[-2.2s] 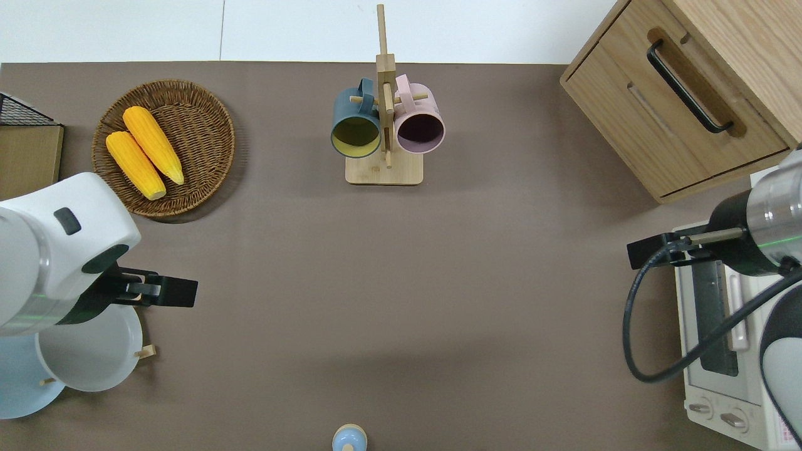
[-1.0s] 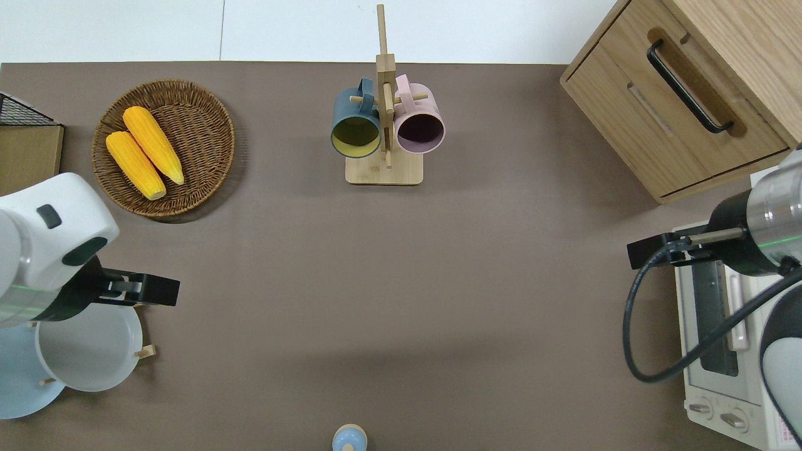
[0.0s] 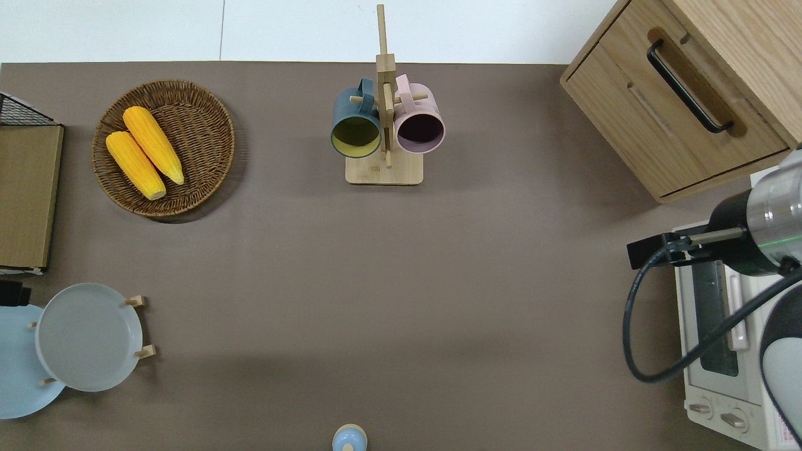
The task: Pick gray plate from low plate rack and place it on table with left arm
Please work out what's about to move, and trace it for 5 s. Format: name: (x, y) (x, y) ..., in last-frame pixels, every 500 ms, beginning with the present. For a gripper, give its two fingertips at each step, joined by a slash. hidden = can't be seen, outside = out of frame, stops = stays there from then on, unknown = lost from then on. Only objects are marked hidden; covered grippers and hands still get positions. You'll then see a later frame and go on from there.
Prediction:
gray plate: (89, 337) (89, 337) (89, 337) (89, 337) (90, 337) (91, 337) (91, 337) (89, 340) (88, 348) (107, 355) (142, 357)
robot's left gripper: (24, 299)/outside (31, 301)/outside (51, 307)/outside (65, 316)/(4, 318) (77, 324)/(20, 326) (80, 328)/(32, 330) (62, 328)/(53, 328) (63, 328)/(56, 328) (65, 334)/(57, 335) (83, 341)/(74, 342) (117, 341)/(109, 343)

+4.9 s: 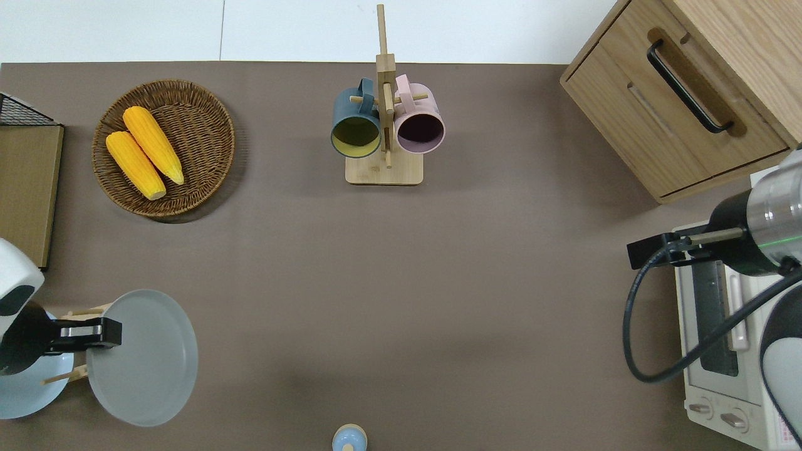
gray plate: (142, 357) (147, 356) (166, 363) (183, 361) (200, 358) (214, 354) (219, 353) (223, 352) (224, 350) (228, 346) (232, 343)
robot's left gripper: (114, 342)/(106, 343) (114, 340)/(108, 341) (137, 347)/(132, 348) (162, 343)/(157, 344) (178, 341)/(174, 342) (189, 343)/(185, 343) (199, 341)/(194, 341) (198, 339)/(194, 339) (208, 339)/(184, 338) (208, 331)/(173, 329) (192, 320)/(153, 316)

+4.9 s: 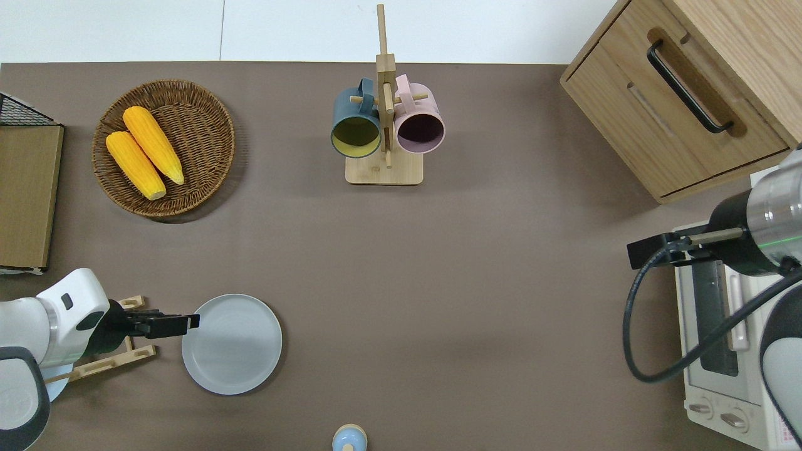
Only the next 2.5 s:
robot's left gripper: (197, 321)/(159, 317) (153, 312)/(106, 307) (107, 302)/(52, 298) (75, 312)/(12, 308) (100, 319)/(23, 311) (93, 317)/(15, 311)

